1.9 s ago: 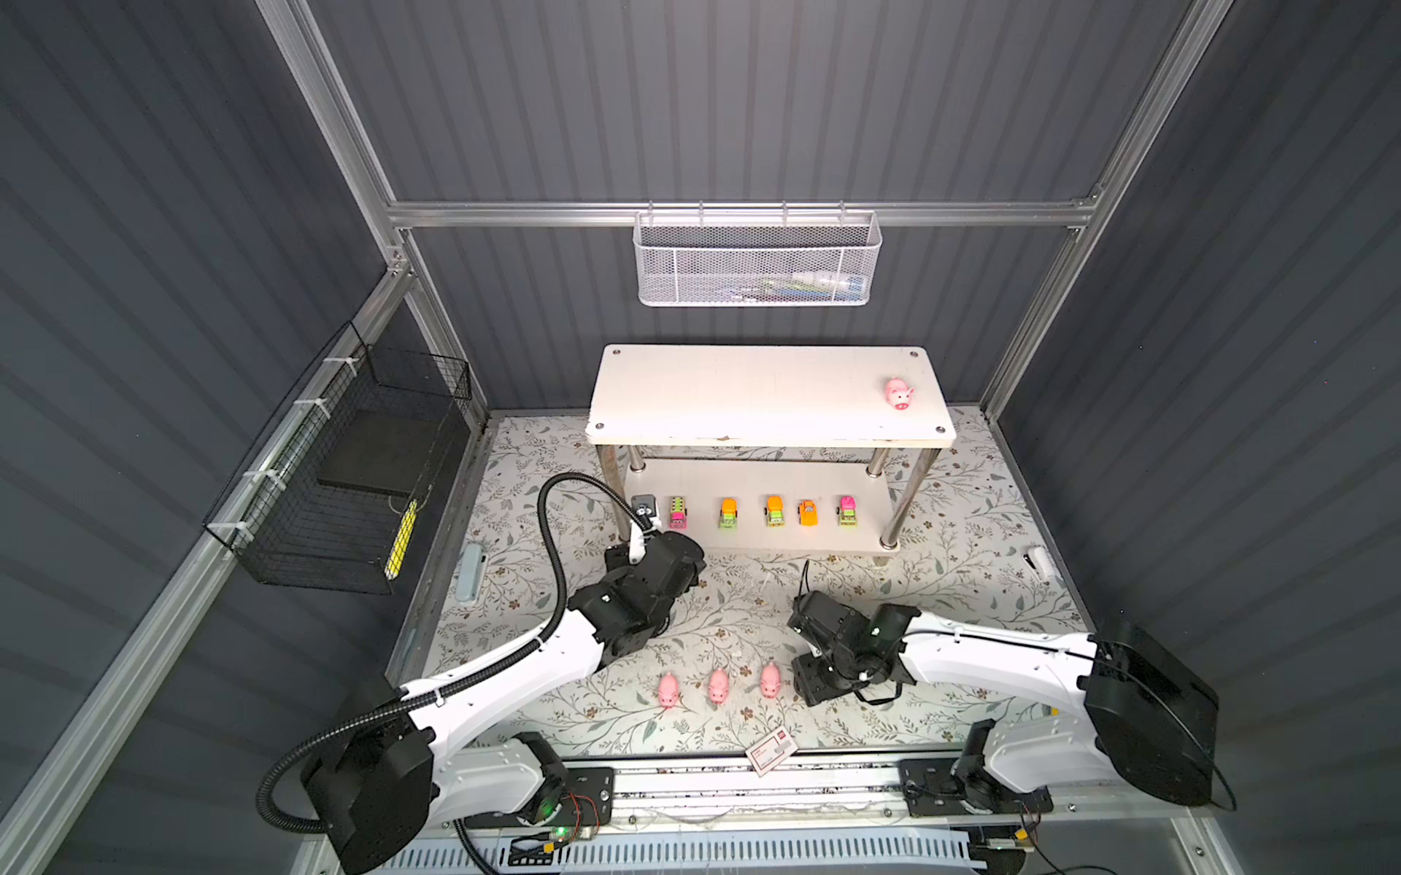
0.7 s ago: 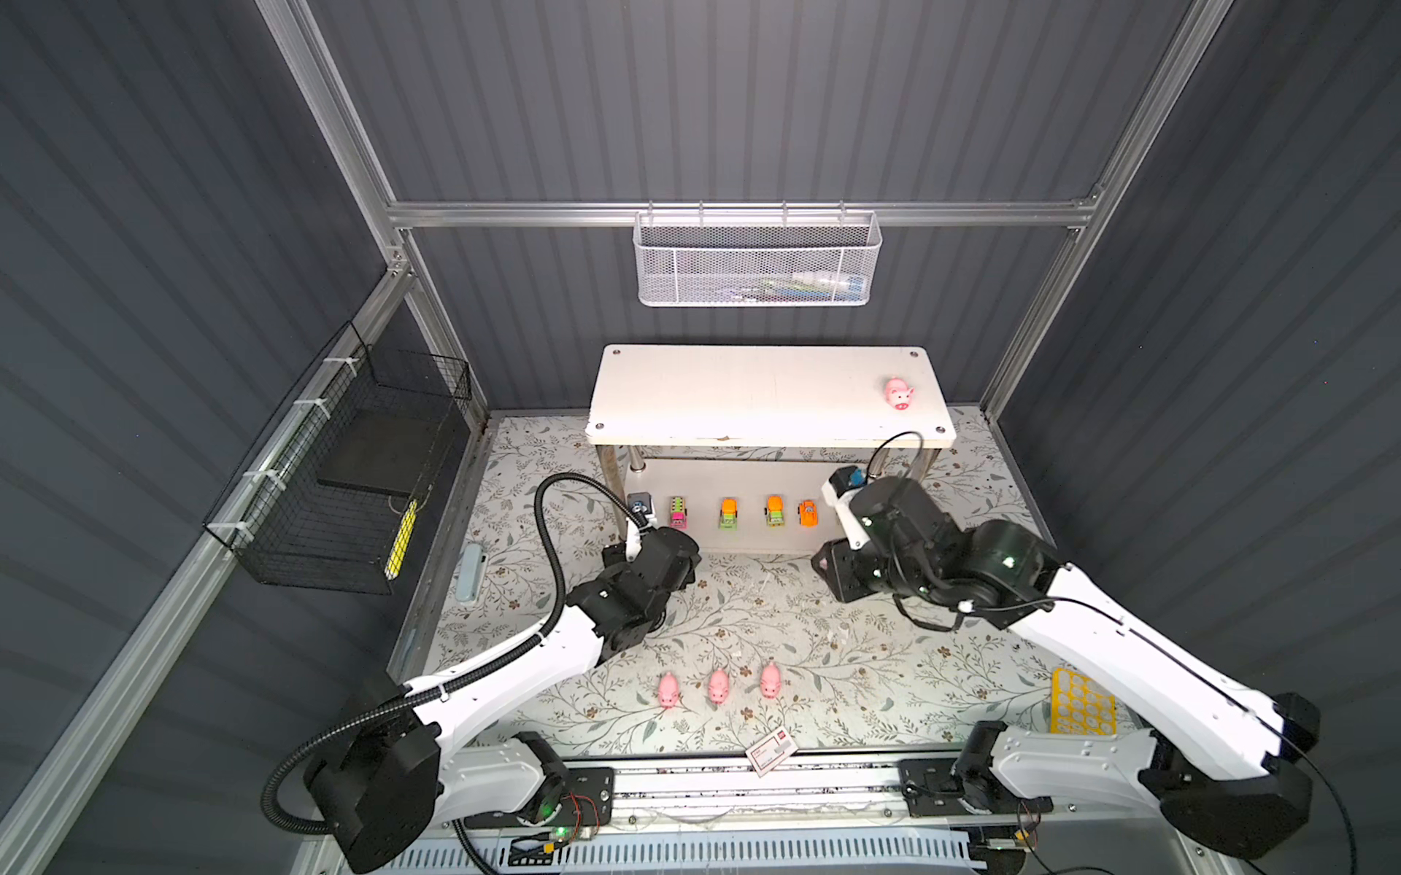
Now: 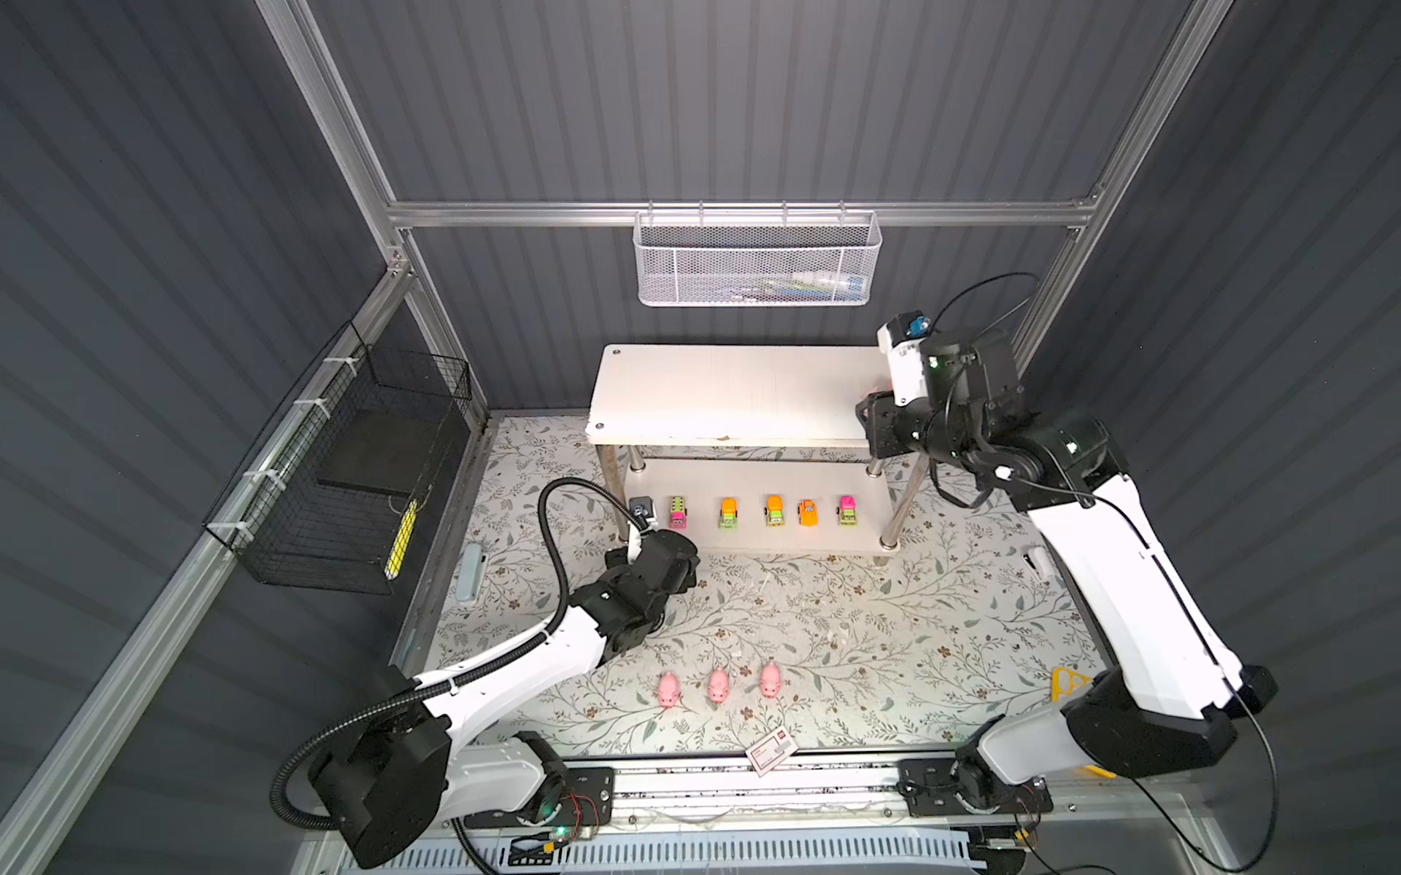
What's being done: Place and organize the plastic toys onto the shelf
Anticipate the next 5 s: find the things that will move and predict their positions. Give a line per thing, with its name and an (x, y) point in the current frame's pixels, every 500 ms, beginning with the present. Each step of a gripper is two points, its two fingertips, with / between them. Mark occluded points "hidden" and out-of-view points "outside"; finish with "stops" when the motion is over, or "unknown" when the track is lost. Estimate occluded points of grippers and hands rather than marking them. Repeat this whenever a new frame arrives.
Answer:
robot's right gripper: (854, 411)/(877, 407) (838, 394)/(860, 390) (835, 395)/(860, 391) (827, 394)/(864, 388) (857, 381)/(897, 372) (840, 529)/(872, 504) (783, 632)/(817, 614) (763, 671)/(797, 653) (757, 692)/(787, 672) (756, 693)/(780, 676) (761, 690)/(777, 679)

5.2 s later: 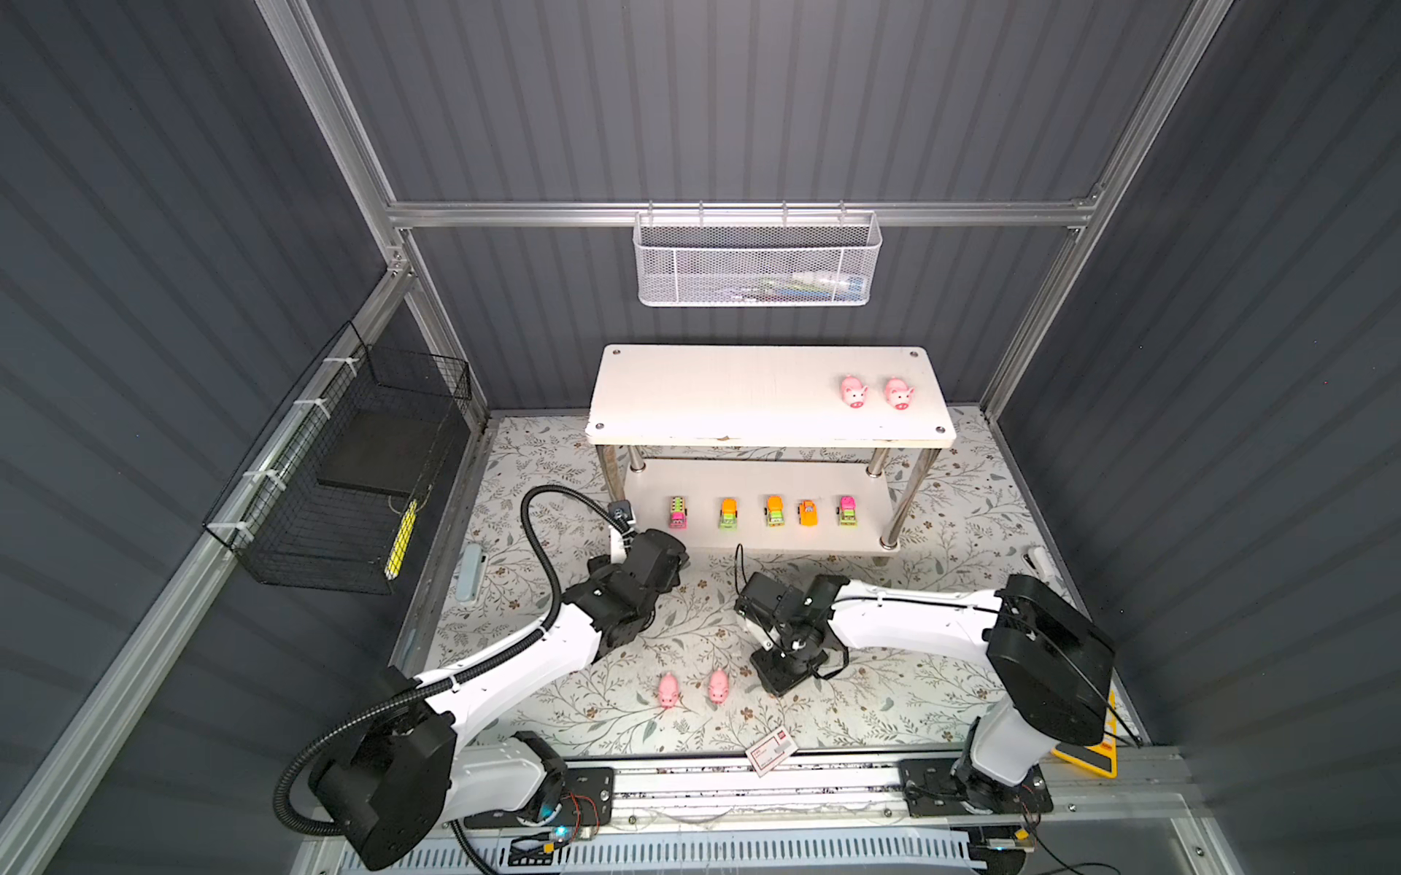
pink toy pig: hidden hidden hidden (806, 413) (790, 396) (787, 395) (783, 394) (781, 394) (781, 394) (781, 394) hidden
robot's right gripper: (765, 688)/(779, 679) (777, 614)/(793, 605) (805, 487)/(822, 479) (787, 400)/(804, 395) (779, 397)/(795, 392) (777, 399)/(795, 393) (771, 398)/(793, 392) (768, 397)/(799, 388) (772, 396)/(805, 388) (763, 403)/(796, 394) (756, 407)/(789, 398)

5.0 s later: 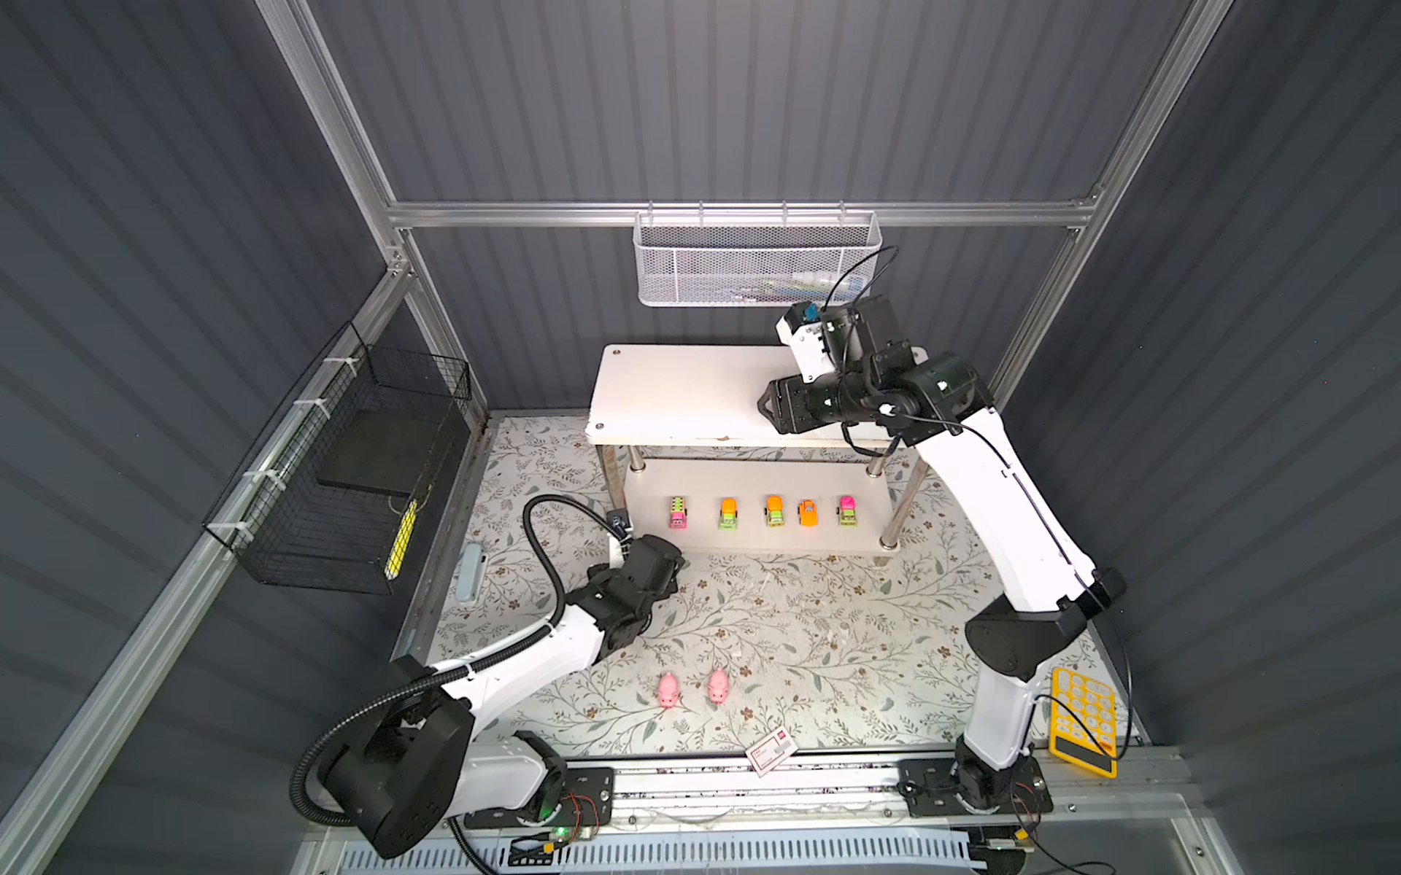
robot's left gripper: (611, 568)/(658, 557) (603, 573)/(658, 561) (617, 588)/(663, 577) (638, 647)/(685, 634) (642, 685)/(685, 675) (657, 691)/(685, 686) (662, 687)/(679, 683) (673, 597)/(694, 593) (647, 470)/(671, 467) (636, 408)/(660, 405) (633, 386)/(657, 383)
robot's right gripper: (756, 407)/(789, 398) (811, 426)/(845, 409) (822, 601)/(845, 578) (790, 646)/(813, 631) (779, 645)/(801, 630) (781, 645)/(803, 631) (784, 645)/(807, 633) (785, 638)/(811, 629) (778, 641)/(803, 631) stops

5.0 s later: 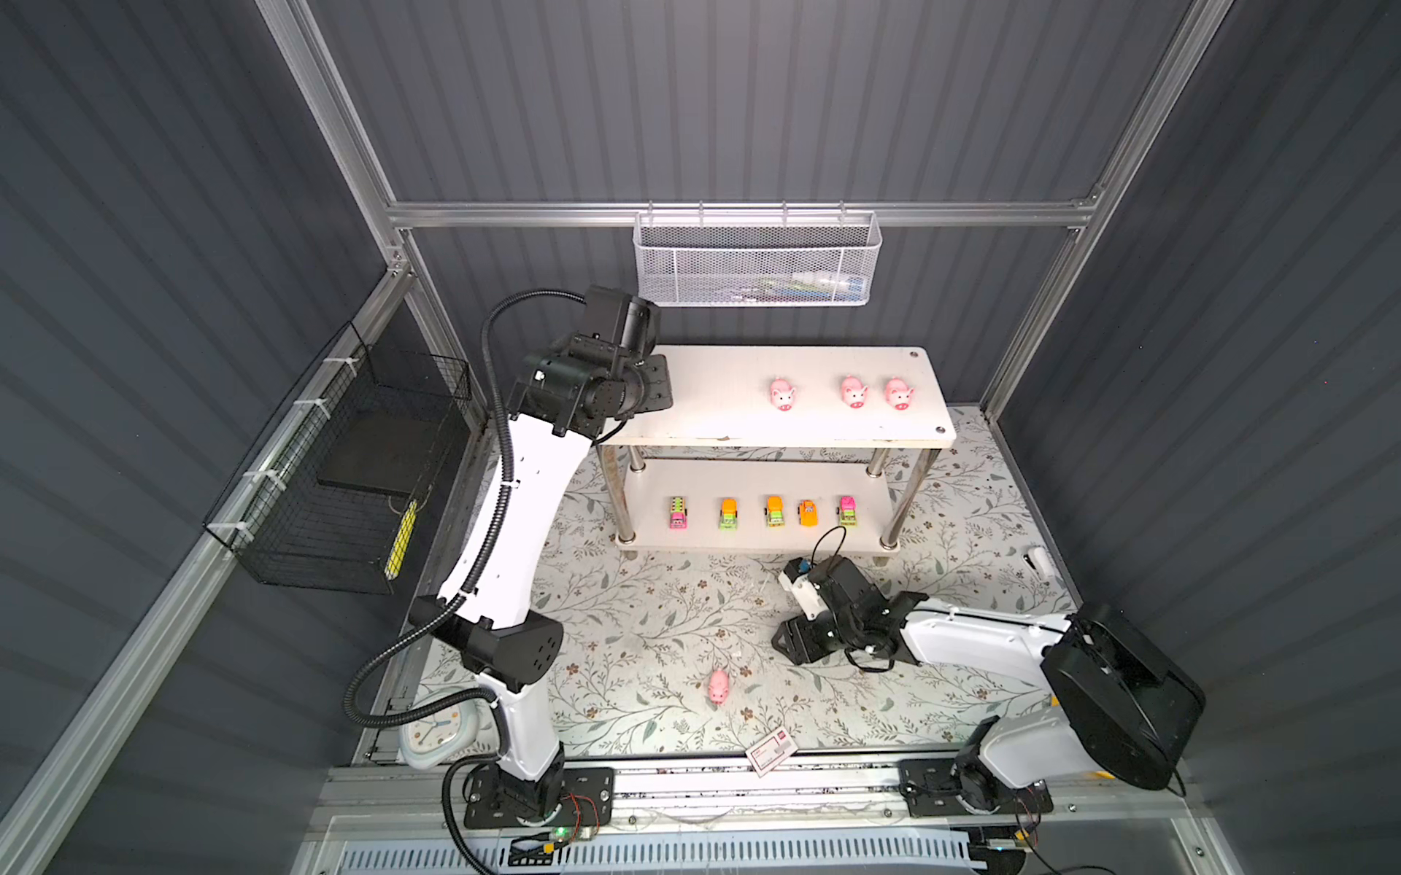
robot's left gripper: (632, 386)/(656, 382) (630, 384)/(653, 380) (621, 370)/(663, 363) (572, 396)/(621, 386) (580, 531)/(626, 520) (615, 626)/(656, 613) (680, 658)/(724, 659) (704, 678)/(747, 686) (713, 684)/(744, 689) stops

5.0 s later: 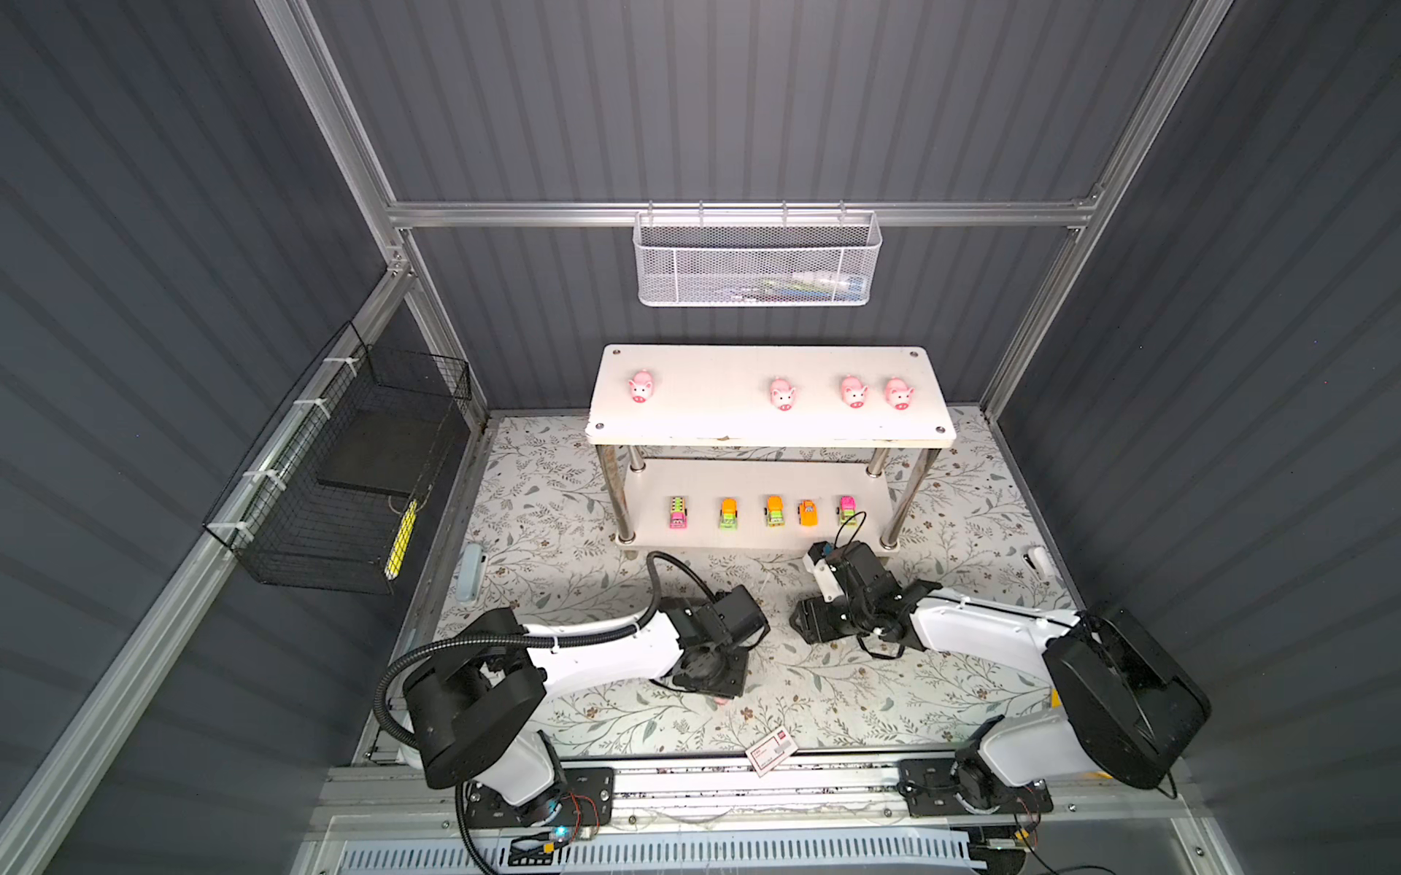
pink toy pig: (718, 687) hidden hidden hidden hidden hidden (711, 392) stops
robot's left gripper: (718, 684)/(733, 686) (740, 584)/(757, 587) (710, 453)/(729, 455) (694, 408)/(712, 408) (705, 389)/(722, 388) (706, 386)/(726, 385) (699, 382)/(731, 380) (676, 351)/(718, 349) (574, 430)/(625, 426) (520, 549)/(573, 532) (493, 566)/(544, 540)
robot's right gripper: (791, 623)/(819, 616) (791, 621)/(819, 614) (788, 620)/(816, 613) (786, 618)/(814, 611) (783, 615)/(810, 609) (782, 615)/(809, 608) (781, 614)/(809, 607) (787, 614)/(815, 608) (853, 576)/(886, 574) (929, 525)/(961, 540) (936, 515)/(967, 531)

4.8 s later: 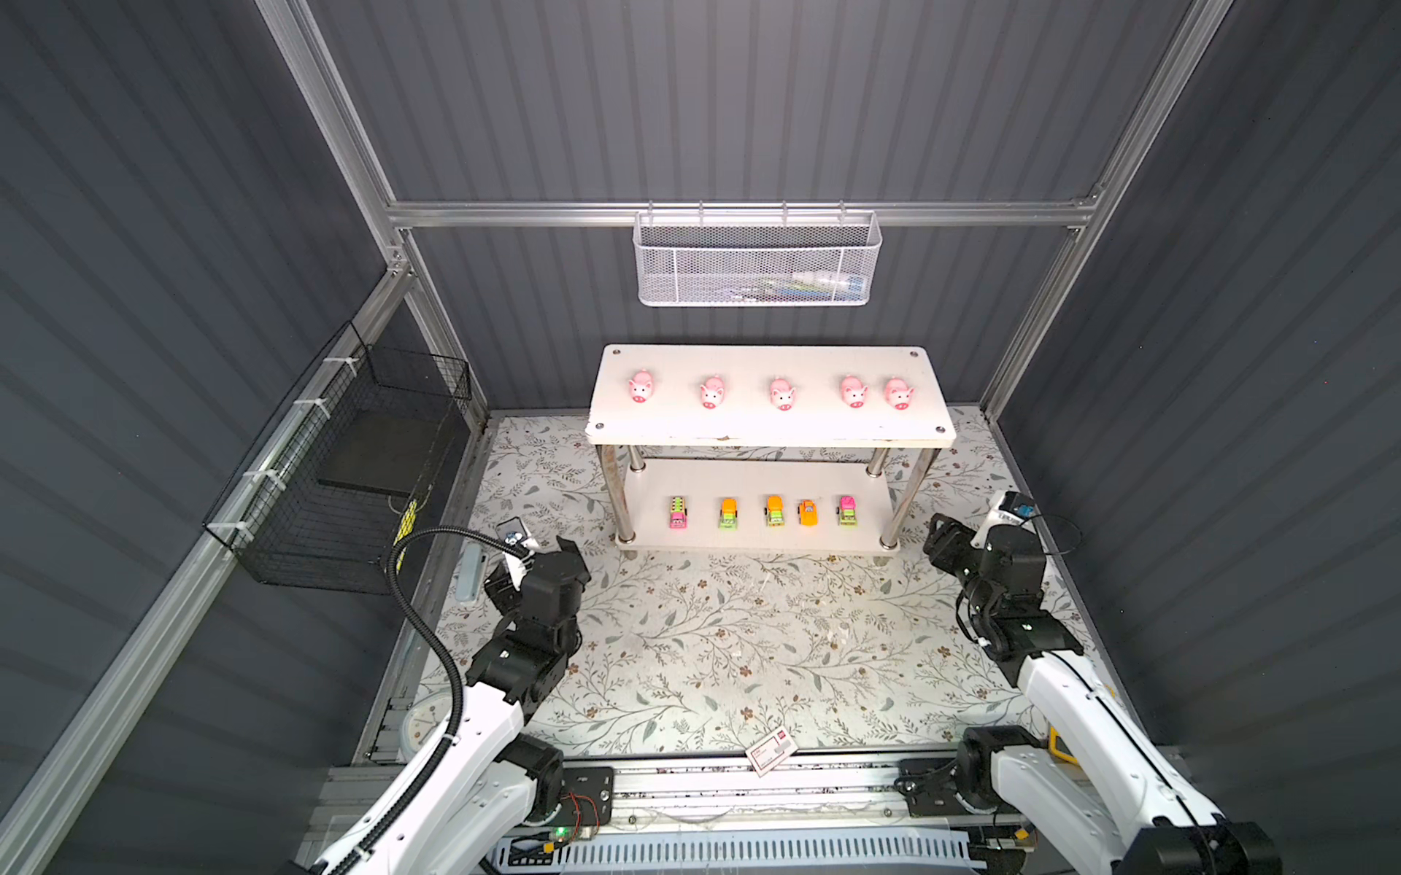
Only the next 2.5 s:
robot's left gripper: (504, 564)/(557, 540) (495, 560)/(545, 537) (518, 554)/(570, 539) (524, 534)/(575, 521) stops
robot's right gripper: (934, 517)/(965, 533) (934, 516)/(966, 531) (930, 516)/(964, 531) (930, 493)/(967, 501) (928, 496)/(968, 502) (921, 517)/(971, 526)

